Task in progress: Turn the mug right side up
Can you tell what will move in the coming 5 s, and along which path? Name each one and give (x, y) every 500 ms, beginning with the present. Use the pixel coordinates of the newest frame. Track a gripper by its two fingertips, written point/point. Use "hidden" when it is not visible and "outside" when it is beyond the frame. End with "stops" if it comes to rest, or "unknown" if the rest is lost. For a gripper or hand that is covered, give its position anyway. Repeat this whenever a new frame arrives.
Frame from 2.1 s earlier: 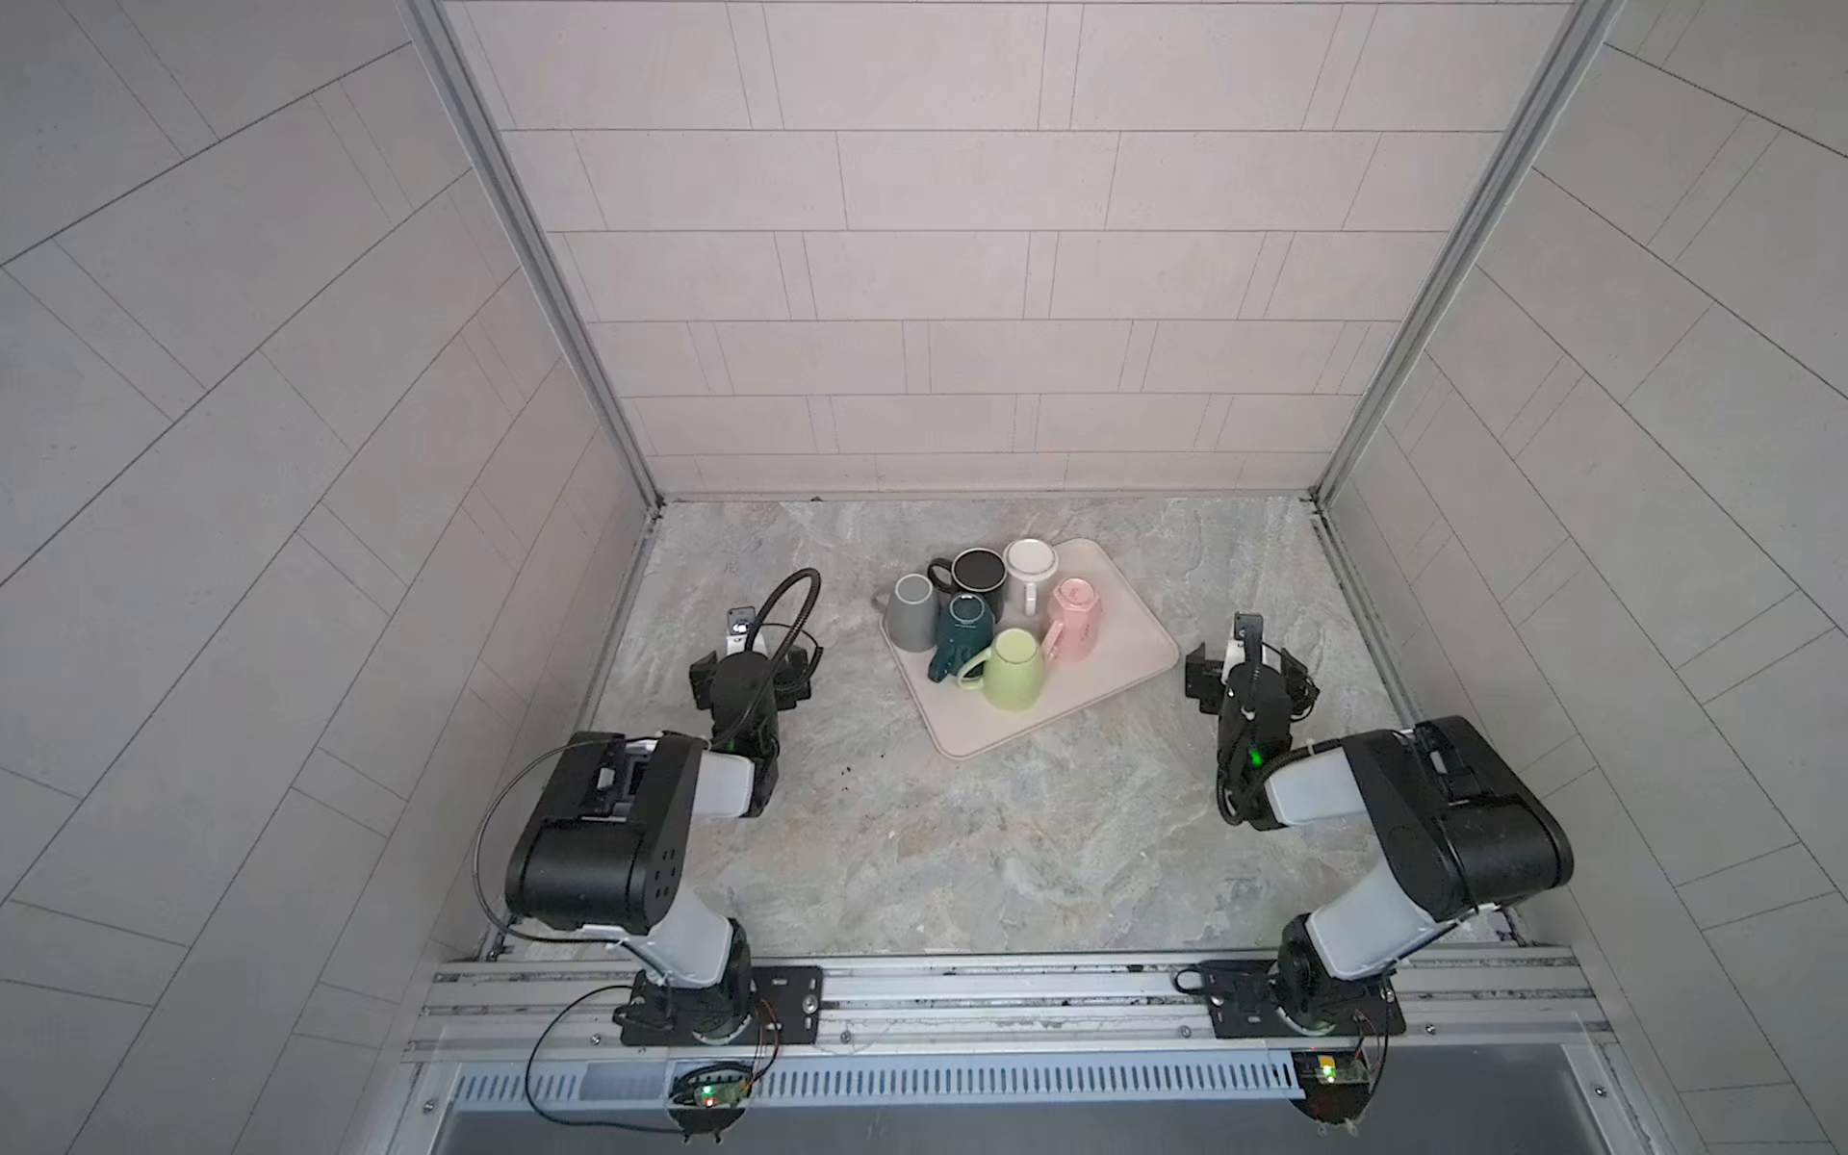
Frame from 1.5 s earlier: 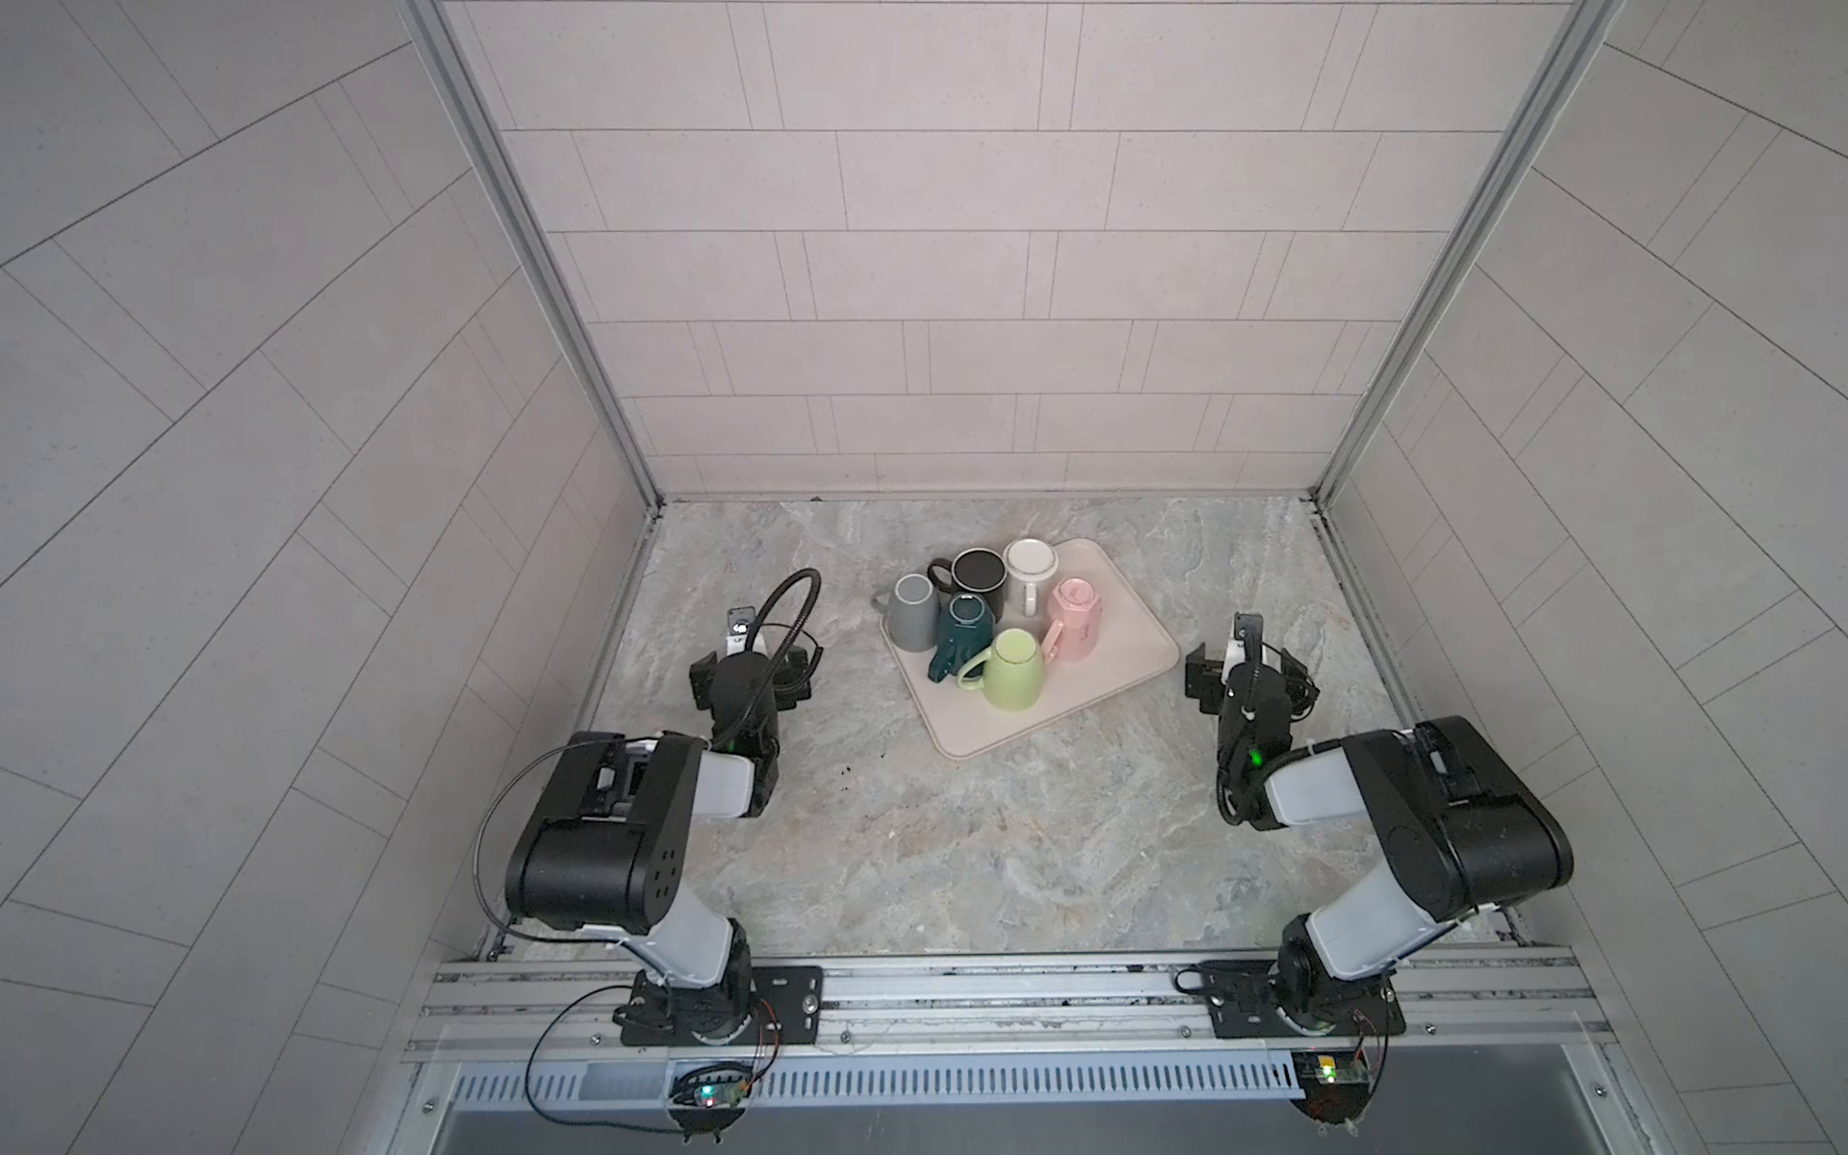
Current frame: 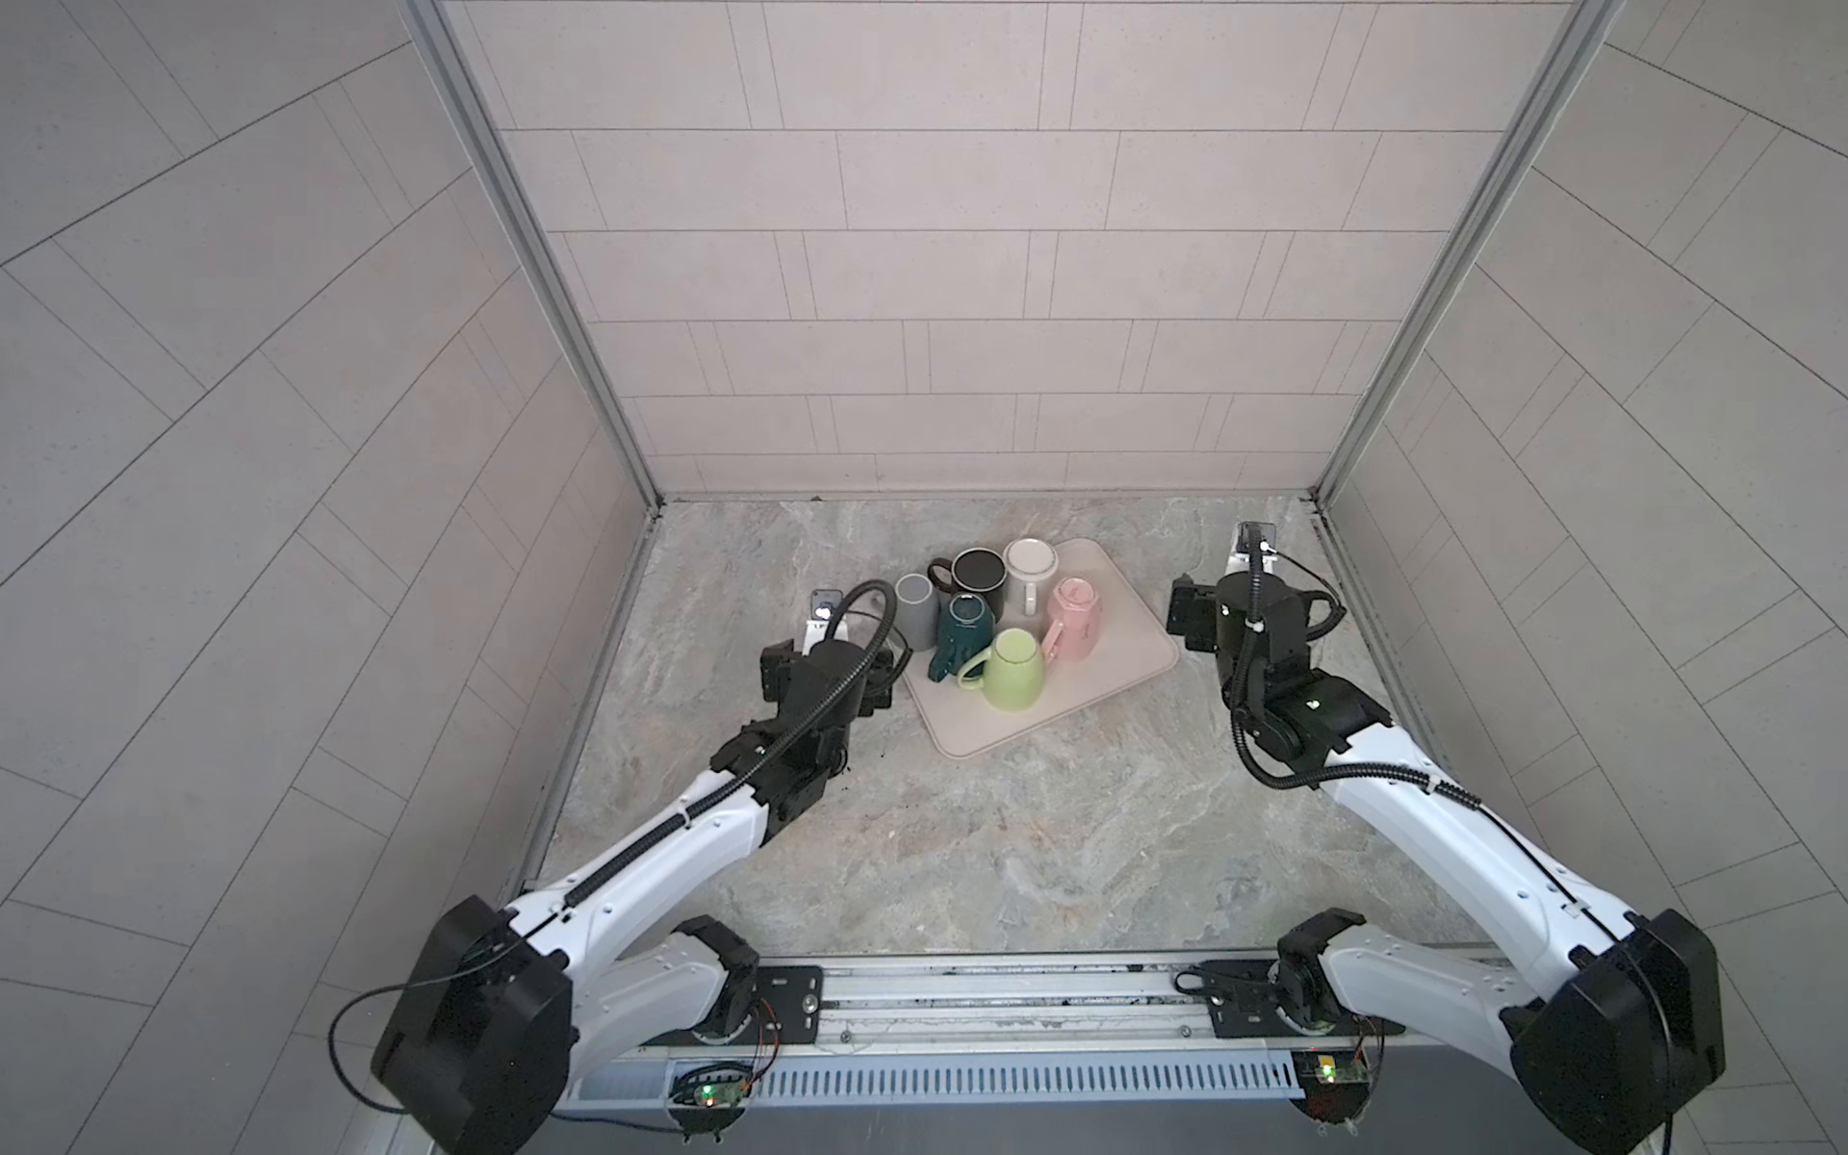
left gripper: (811, 655)/(872, 655) (813, 692)/(874, 693) (818, 718)/(877, 722) stops
right gripper: (1193, 601)/(1256, 601) (1100, 622)/(1153, 611) (1043, 638)/(1088, 619) (1041, 642)/(1083, 622) (1044, 645)/(1083, 625) (1047, 646)/(1085, 629) (1046, 649)/(1079, 634) (1059, 647)/(1085, 635) stops

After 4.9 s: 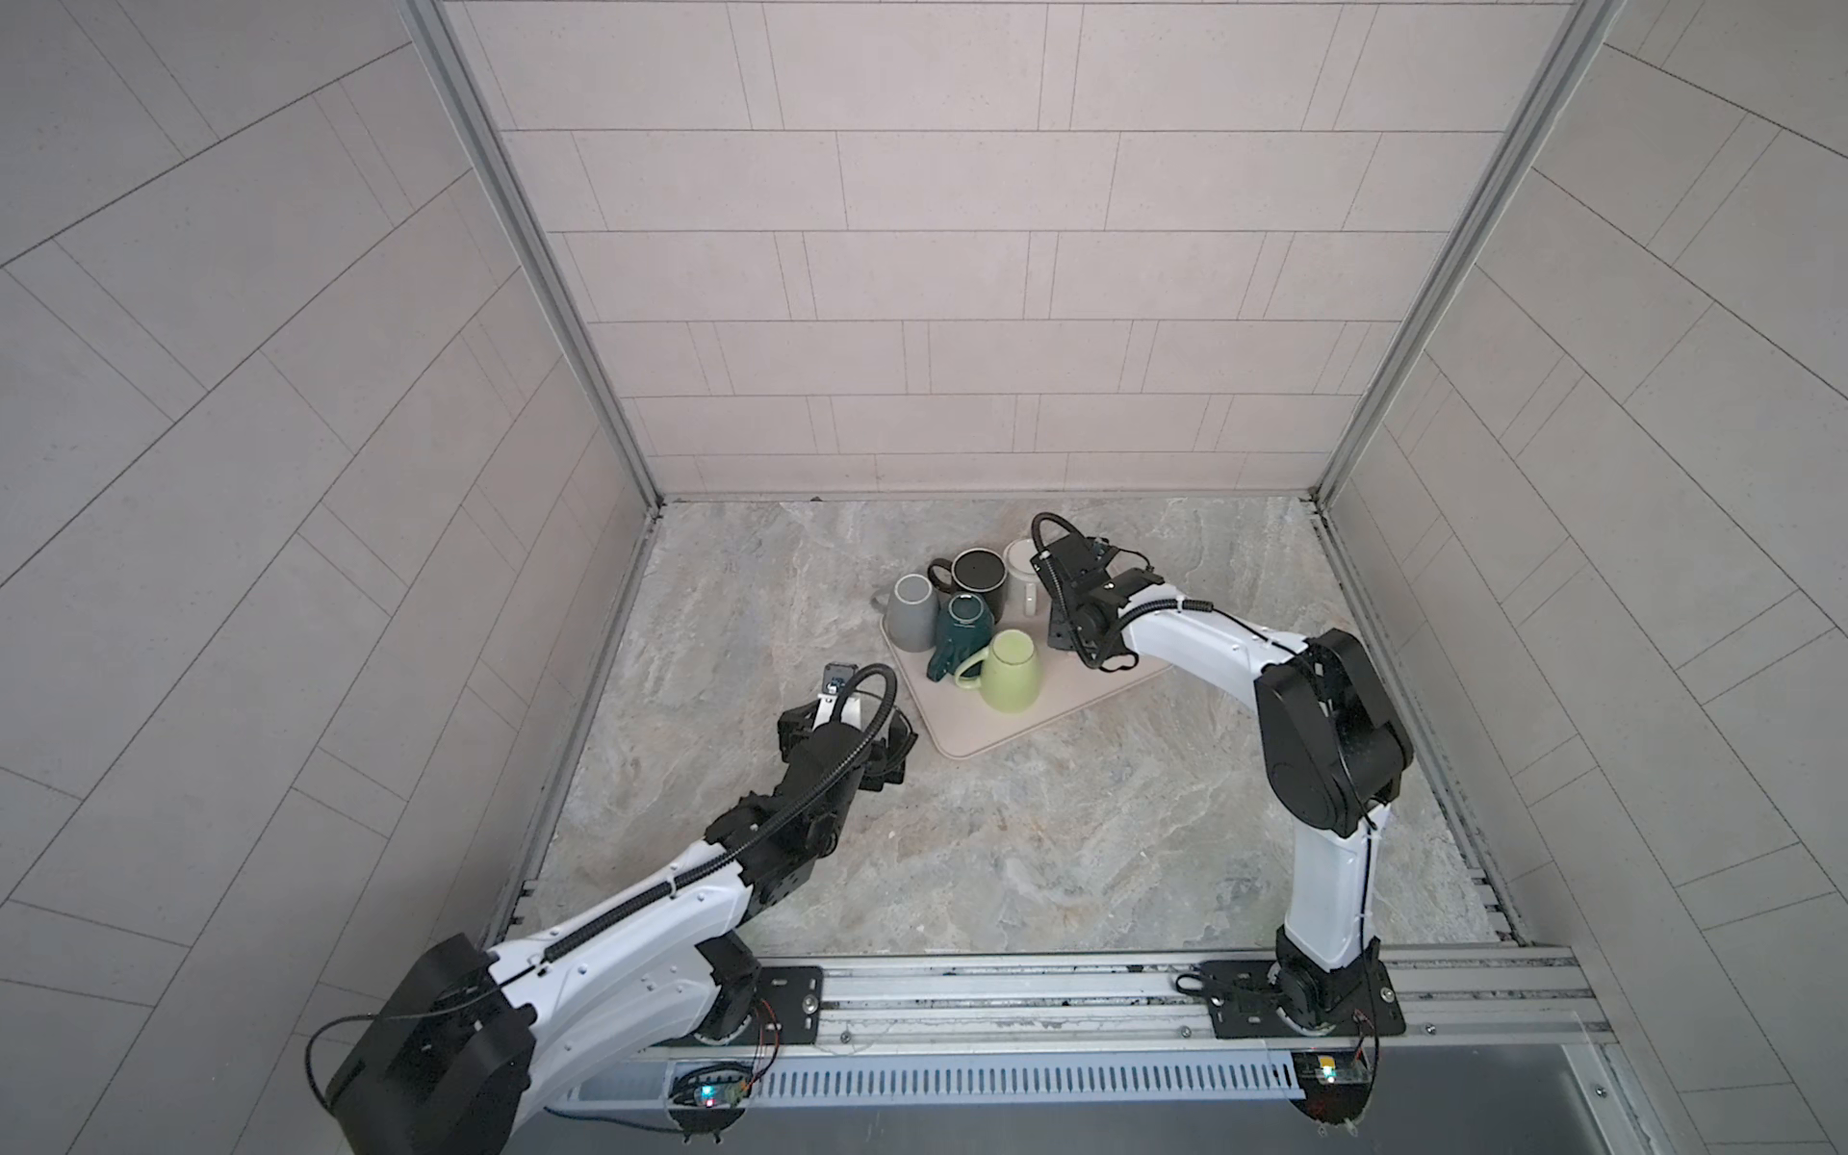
left gripper: (829, 725)/(886, 731) (829, 725)/(886, 731) (832, 725)/(889, 731) (832, 725)/(889, 731) (832, 725)/(889, 731) (837, 725)/(895, 733) (877, 716)/(922, 723) (926, 704)/(955, 710) (968, 683)/(988, 693) (1008, 660)/(1022, 675) (1049, 637)/(1056, 656)

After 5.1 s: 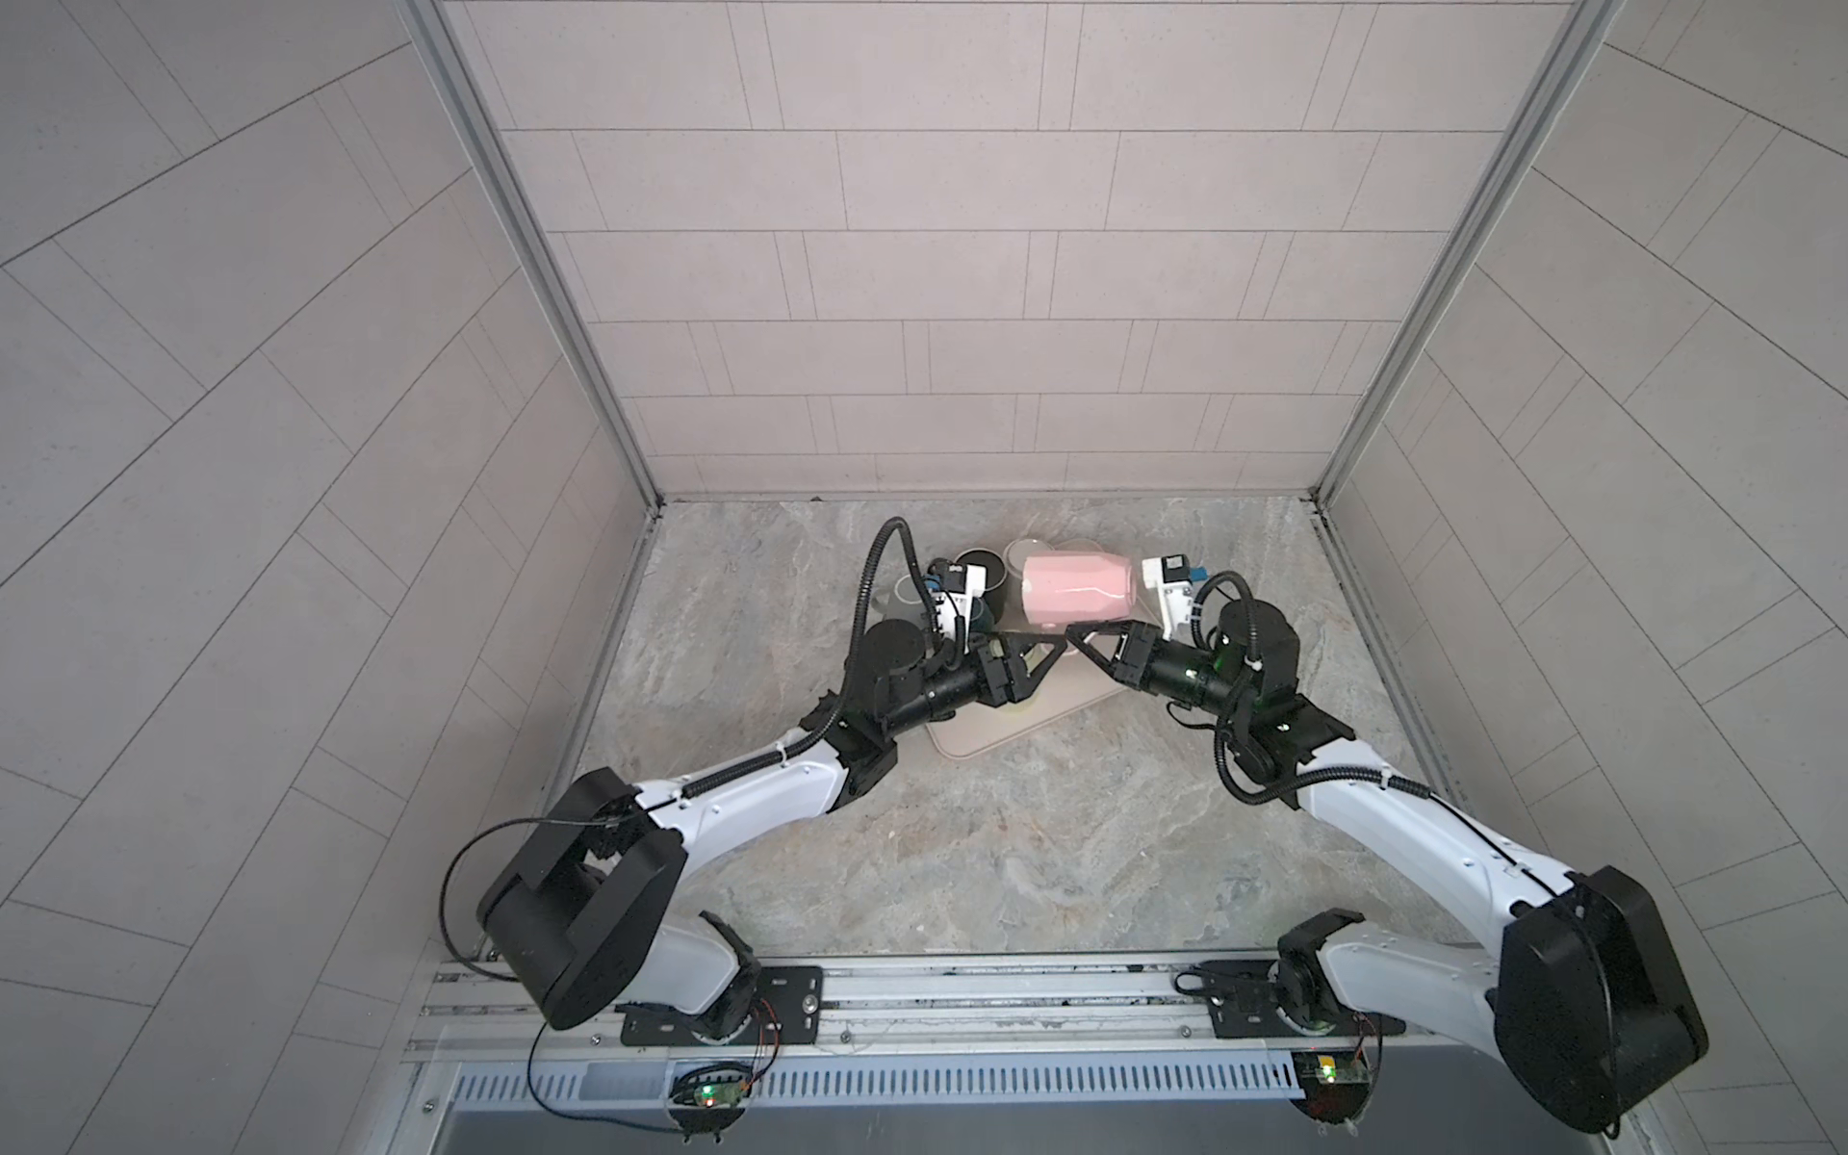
pink mug: (1077, 589) (1077, 575) (1080, 577) (1076, 580) (1068, 583) (1059, 585) (1055, 587) (1052, 589) (1043, 594) (1022, 601) (989, 603)
left gripper: (1057, 632)/(1063, 653) (1068, 621)/(1071, 638) (1071, 621)/(1071, 632) (1064, 623)/(1065, 634) (1052, 628)/(1055, 636) (1043, 629)/(1046, 638) (1038, 633)/(1042, 640) (1032, 637)/(1037, 643) (1025, 639)/(1032, 645) (1007, 643)/(1016, 649) (979, 643)/(988, 649)

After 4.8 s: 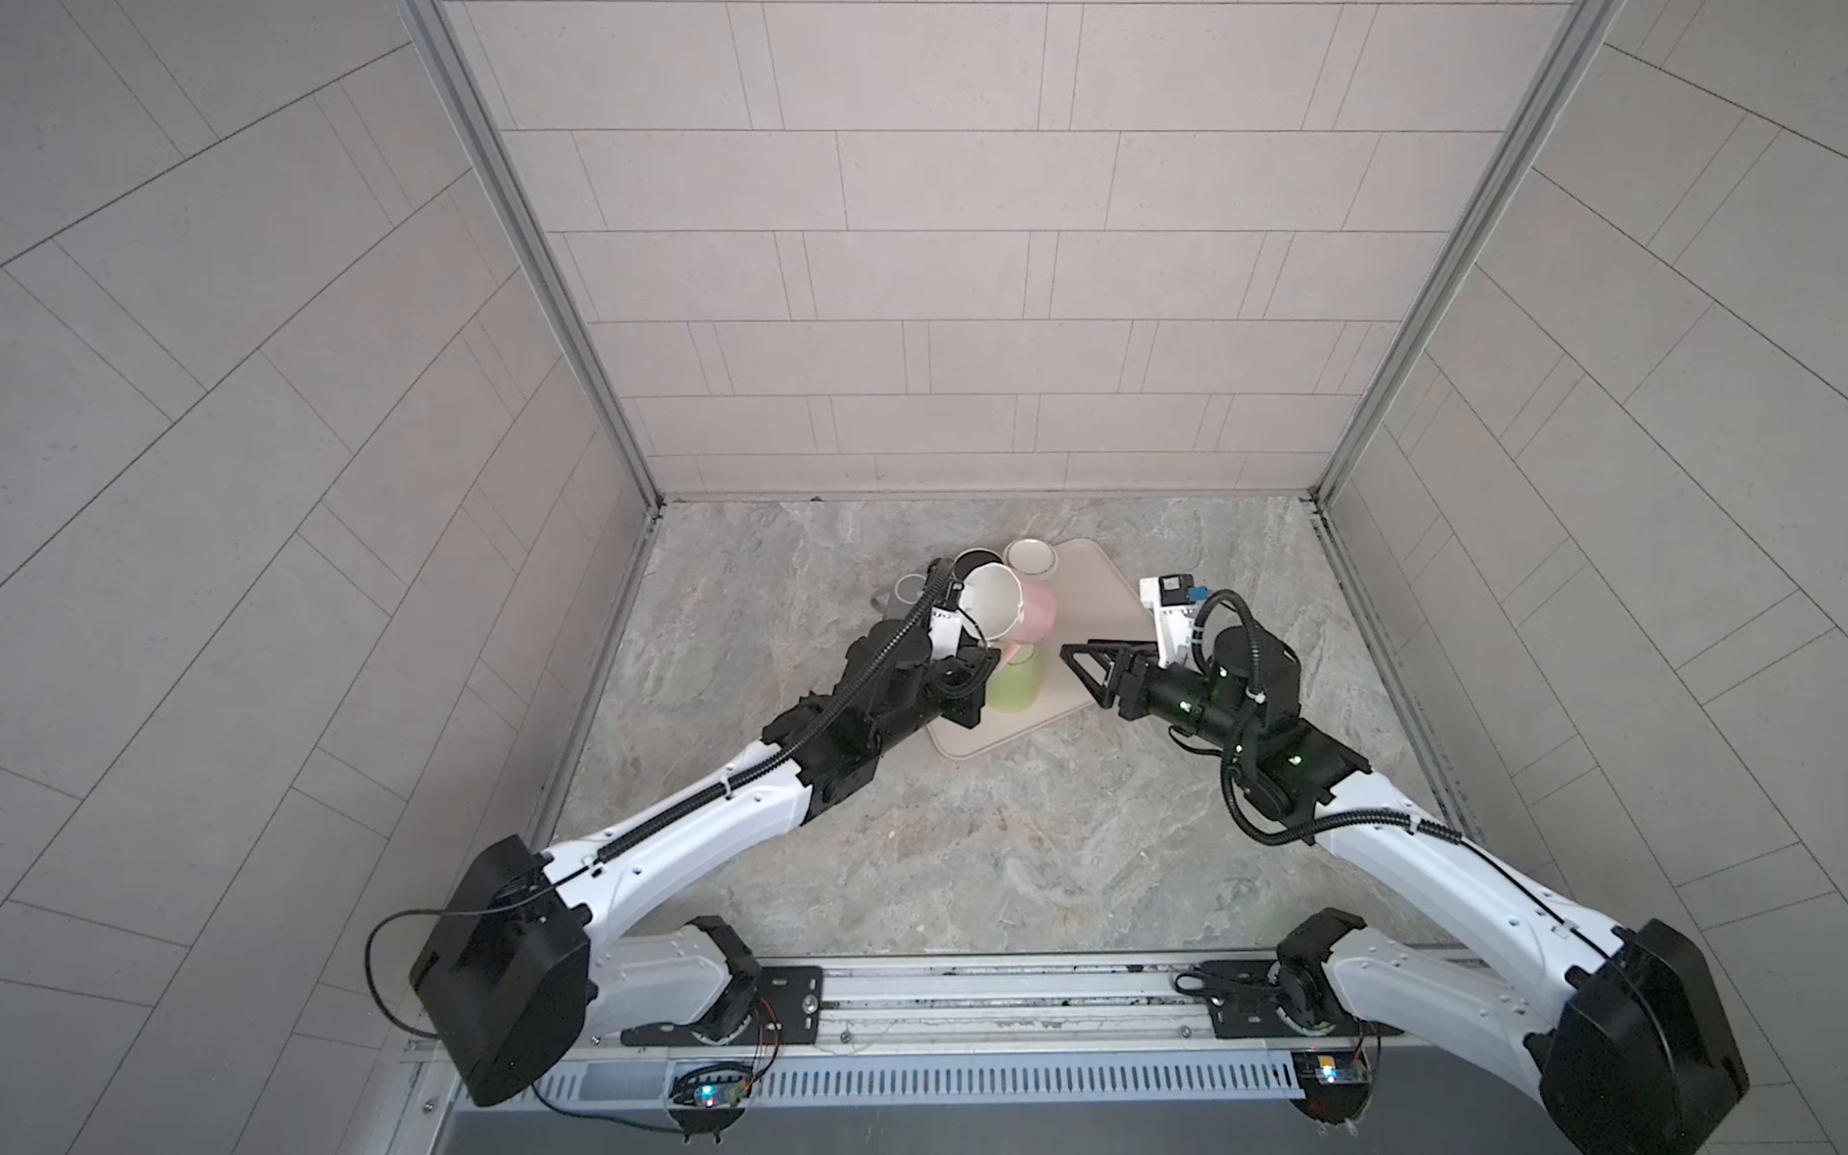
pink mug: (1008, 606) (962, 597) (846, 560) (777, 560) (774, 566) (774, 566) hidden (777, 566) stops
left gripper: (993, 647)/(1002, 653) (957, 637)/(968, 643) (846, 601)/(858, 603) (780, 598)/(791, 598) (777, 595)/(788, 595) (774, 592)/(794, 592) (759, 573)/(801, 575) (800, 580)/(852, 586) (806, 676)/(861, 681) (810, 689)/(865, 695) (813, 703)/(868, 709)
right gripper: (1063, 644)/(1063, 658) (1111, 666)/(1111, 680) (1141, 705)/(1141, 722) (1135, 707)/(1138, 725) (1126, 716)/(1129, 733) (1123, 716)/(1126, 733) (1121, 716)/(1124, 733) (1086, 710)/(1086, 731) (1014, 692)/(1018, 712) (1003, 688)/(1012, 690) (991, 683)/(1007, 668)

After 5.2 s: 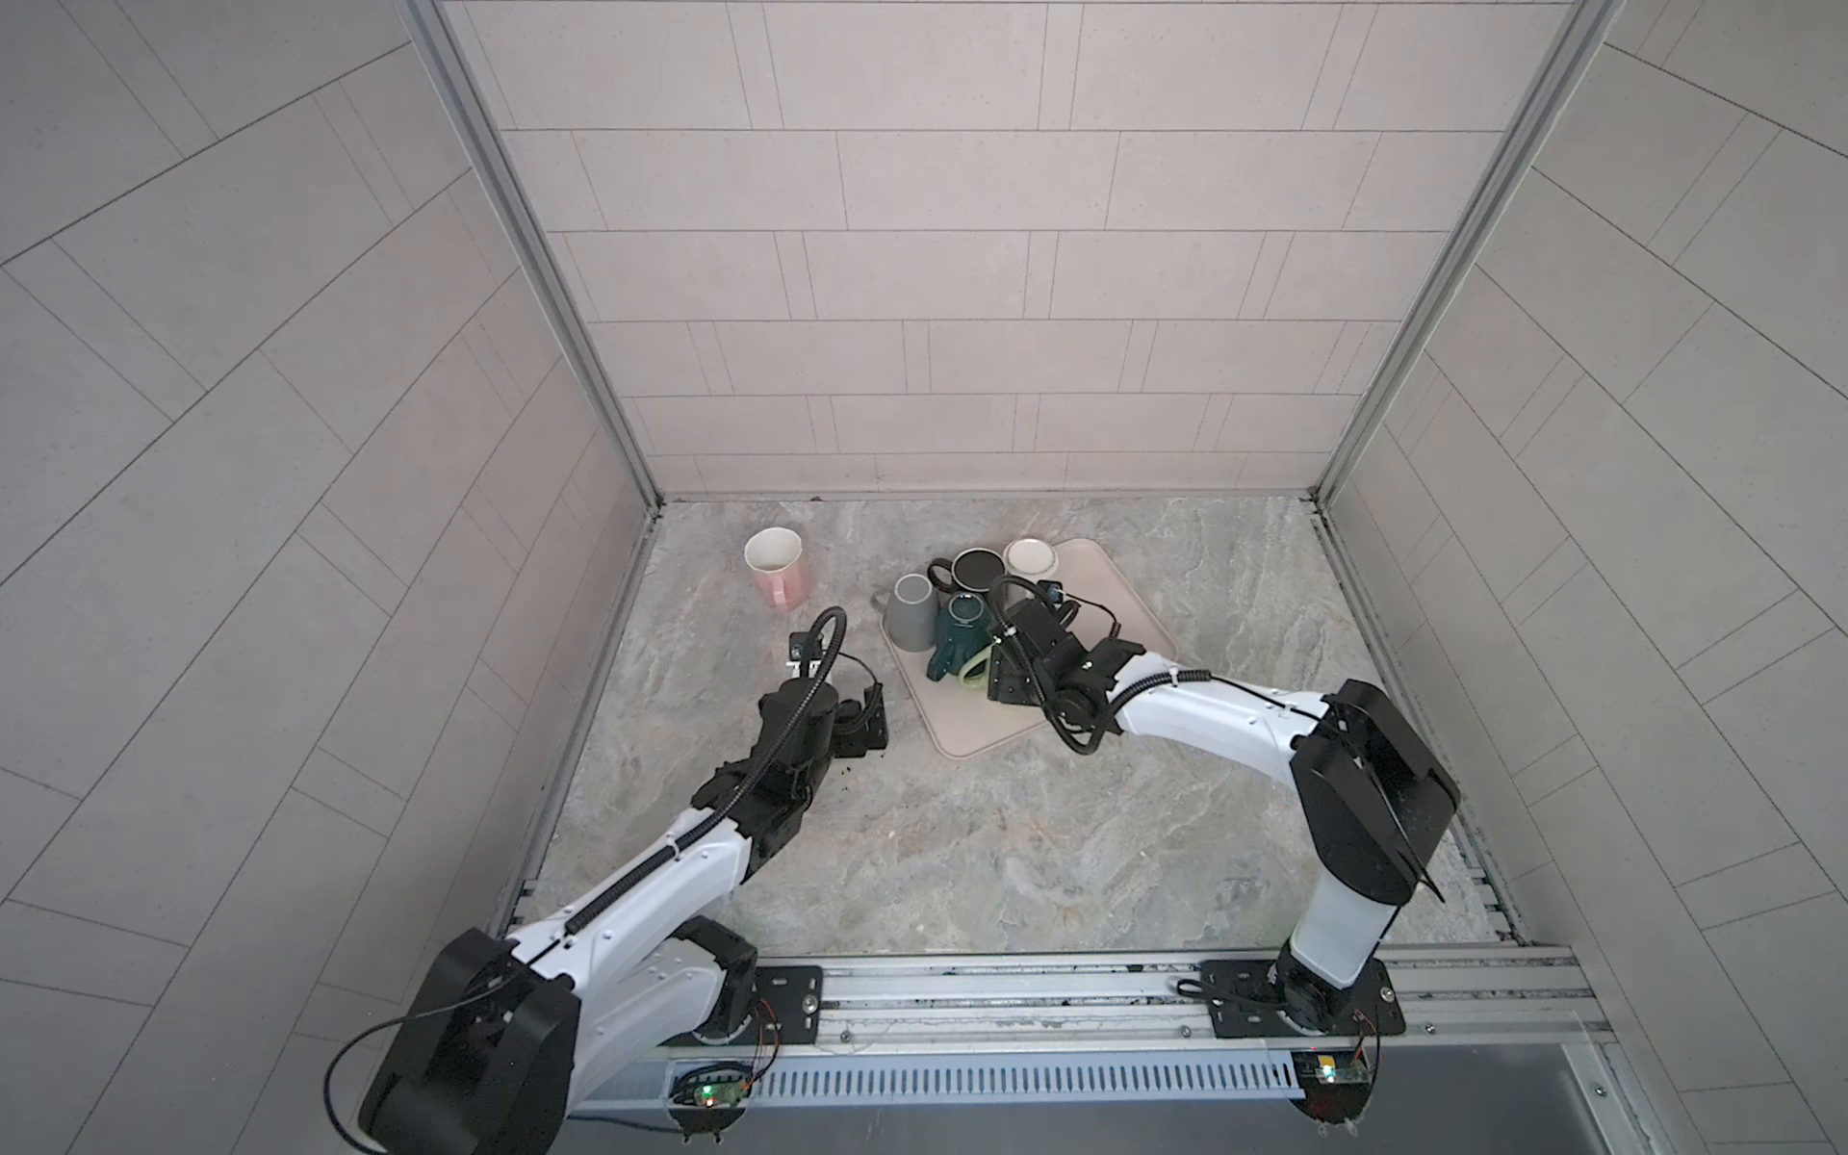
light green mug: (1008, 667) (1030, 653) (1045, 647) (1045, 647) hidden hidden (1054, 646) (1057, 644) hidden hidden hidden
right gripper: (988, 681)/(1005, 661) (1039, 677)/(1057, 655) (1067, 675)/(1089, 652) (1014, 687)/(1040, 666) (1006, 684)/(1034, 665) (1017, 686)/(1040, 669) (1040, 693)/(1060, 679) stops

